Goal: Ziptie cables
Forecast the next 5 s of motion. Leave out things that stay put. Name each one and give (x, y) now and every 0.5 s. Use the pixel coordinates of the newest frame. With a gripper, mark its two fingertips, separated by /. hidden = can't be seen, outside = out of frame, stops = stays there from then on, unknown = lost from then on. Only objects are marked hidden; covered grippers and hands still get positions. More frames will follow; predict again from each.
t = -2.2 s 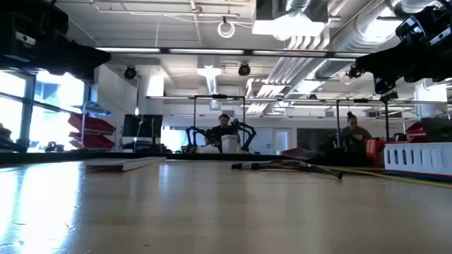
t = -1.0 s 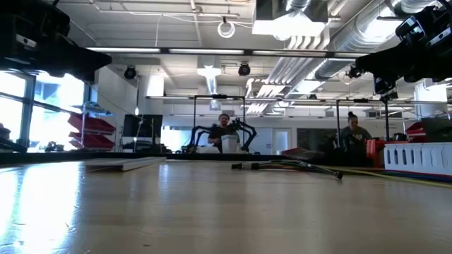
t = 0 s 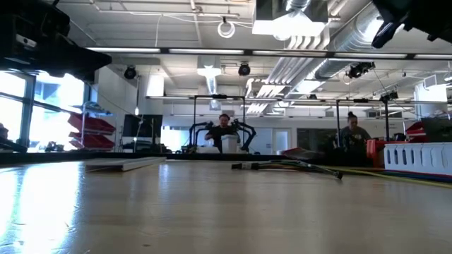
white slotted wire duct: (424, 159) (424, 159) (424, 159) (421, 159) (417, 159) (355, 143) (294, 126) (233, 109) (244, 141) (230, 149) (233, 154)
robot's right gripper: outside (329, 48)/(329, 49) (376, 100)/(378, 101) (405, 139)/(420, 139) (412, 163)/(413, 163) (324, 116)/(324, 116) (240, 64)/(240, 64) (185, 83)/(185, 83) (192, 139)/(192, 139) (186, 145)/(186, 141) (186, 90)/(187, 86)

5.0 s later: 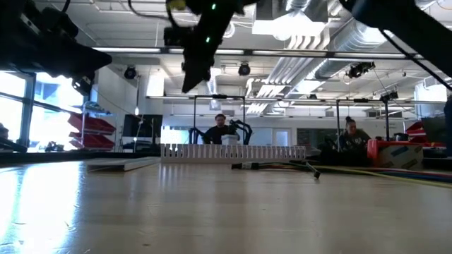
black zip tie: (306, 167) (306, 167) (306, 167) (306, 167) (305, 166) (302, 165) (298, 164) (272, 126) (250, 88) (246, 80) (246, 81)
robot's left gripper: (110, 61)/(110, 61) (102, 55)/(102, 55) (102, 55)/(102, 55) (102, 55)/(102, 55) (104, 56)/(104, 56) (106, 64)/(106, 64) (110, 63)/(110, 63) (108, 22)/(108, 22) (183, 4)/(171, 2) (263, 18)/(247, 16) (261, 28)/(246, 26)
robot's right gripper: (186, 90)/(187, 86) (252, 88)/(252, 88) (302, 95)/(302, 96) (300, 128)/(300, 129) (332, 125)/(317, 116) (329, 155)/(309, 149) (314, 180)/(311, 179) (226, 91)/(226, 91) outside outside outside

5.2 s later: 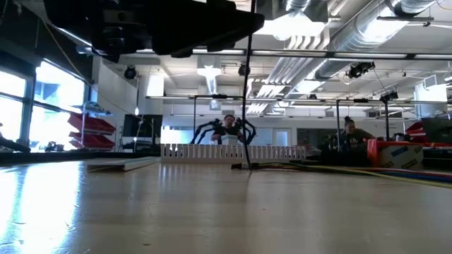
black zip tie: (246, 82) (240, 83) (244, 80) (287, 101) (317, 105) (330, 98) (341, 89) (367, 76) (360, 54) (338, 56) (324, 72)
robot's left gripper: (264, 21)/(250, 19) (264, 9)/(253, 7) (257, 24)/(257, 24) (262, 50)/(262, 50) (266, 36)/(266, 36) (268, 25)/(268, 25) (268, 25)/(268, 25) (264, 11)/(257, 4) (272, 79)/(273, 76) (251, 162)/(252, 164) (267, 159)/(270, 162)
robot's right gripper: outside outside outside outside outside (214, 3)/(215, 2) (213, 1)/(213, 1) outside outside outside outside

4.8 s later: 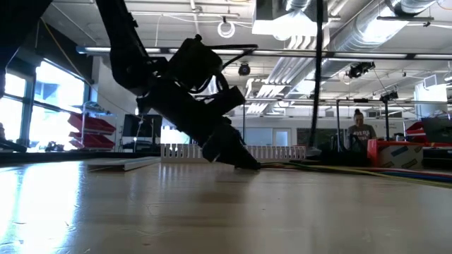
black zip tie: (318, 69) (332, 74) (336, 81) (298, 89) (300, 110) (285, 126) (280, 124) (278, 119) (278, 121) (278, 129) (277, 135)
multicolored cable bundle: (340, 171) (342, 171) (340, 171) (327, 166) (306, 171) (287, 172) (281, 172) stops
robot's left gripper: (256, 167)/(259, 170) (265, 158)/(268, 163) (249, 184)/(249, 186) (216, 139)/(216, 138) (174, 150)/(174, 150) (139, 167)/(136, 167) (198, 81)/(188, 77) (258, 109)/(253, 105) (294, 102)/(295, 99) (293, 102)/(293, 102) (289, 110)/(289, 110)
robot's right gripper: outside outside outside outside (287, 50)/(287, 50) (276, 89)/(276, 89) (275, 61)/(275, 61) (271, 58)/(271, 58) (271, 63)/(271, 63) (275, 90)/(275, 90) (294, 76)/(284, 80)

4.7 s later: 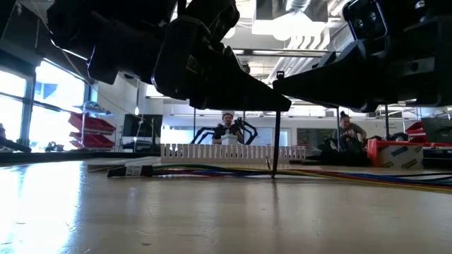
black zip tie: (278, 134) (276, 135) (275, 138) (273, 140) (272, 142) (271, 144) (276, 141) (285, 135) (289, 130) (287, 125) (287, 125)
robot's left gripper: (291, 105)/(291, 105) (289, 110)/(289, 110) (289, 112)/(289, 112) (287, 115)/(287, 115) (286, 116)/(286, 116) (286, 117)/(286, 117) (285, 116)/(285, 116) (291, 103)/(291, 103) stops
robot's right gripper: (275, 89)/(273, 90) (294, 15)/(287, 28) (275, 89)/(274, 89) (290, 121)/(290, 121) (280, 149)/(288, 155) (268, 161)/(275, 166) (272, 166)/(273, 166) (273, 134)/(273, 134) (283, 123)/(283, 123) (273, 112)/(273, 112) (277, 112)/(277, 112)

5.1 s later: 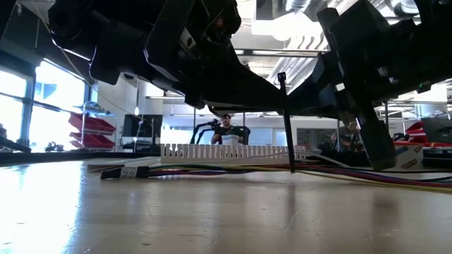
multicolored cable bundle: (276, 170) (274, 172) (272, 171) (272, 170) (271, 169) (268, 170) (261, 171) (256, 172) (254, 172) stops
robot's right gripper: (277, 111)/(277, 111) (269, 117)/(269, 117) (278, 111)/(278, 111) (269, 101)/(269, 101) (274, 102)/(274, 102) (273, 104)/(273, 104) (273, 104)/(273, 104) (275, 110)/(275, 110) (275, 108)/(275, 108) (272, 105)/(272, 105) (273, 103)/(273, 103)

